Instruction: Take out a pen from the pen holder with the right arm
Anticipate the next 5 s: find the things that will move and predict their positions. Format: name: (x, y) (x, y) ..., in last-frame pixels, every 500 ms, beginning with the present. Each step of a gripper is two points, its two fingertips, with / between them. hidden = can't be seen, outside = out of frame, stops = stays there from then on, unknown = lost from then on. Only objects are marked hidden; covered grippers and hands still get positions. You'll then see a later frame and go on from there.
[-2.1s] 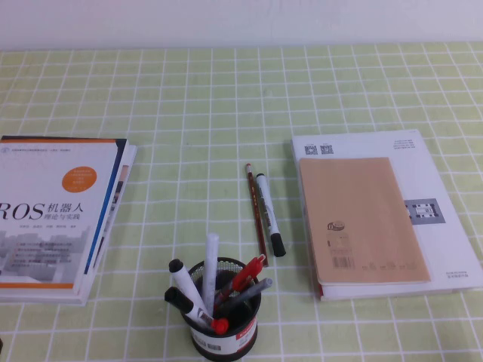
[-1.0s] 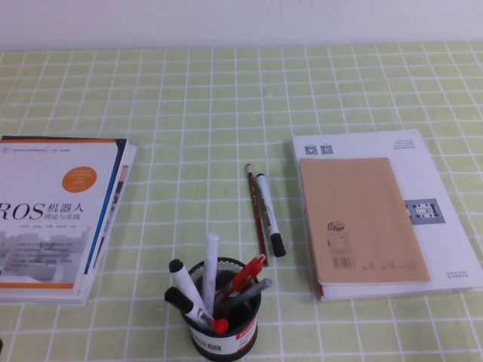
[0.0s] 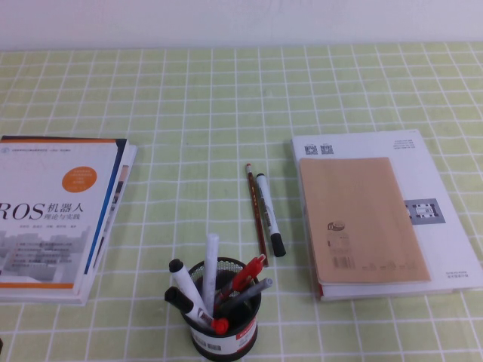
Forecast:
black pen with red cap and red end: (222, 324) (222, 324) (222, 324) (222, 324) (222, 324) (222, 324) (224, 321) (230, 314) (237, 269) (243, 242) (248, 222)
black robot gripper: outside (368, 231)/(376, 225) (277, 278)/(291, 262) (246, 314)/(274, 277) (219, 337)/(248, 295) (204, 333)/(234, 294) (204, 326)/(227, 293) (211, 311)/(224, 295) (219, 253)/(232, 238) (225, 219)/(239, 208) (231, 195)/(245, 188)

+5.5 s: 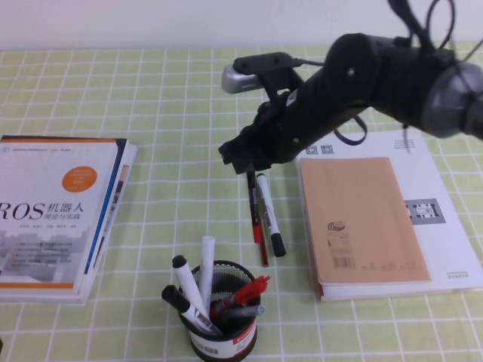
black pen with red cap and red end: (253, 201) (246, 208) (243, 212) (230, 216) stops
black robot gripper: (237, 170)/(251, 167) (228, 181)/(246, 176) (231, 184)/(250, 178) (241, 182)/(262, 180) (281, 195)/(304, 213) (387, 259)/(397, 288) (457, 251)/(466, 272) outside outside outside outside

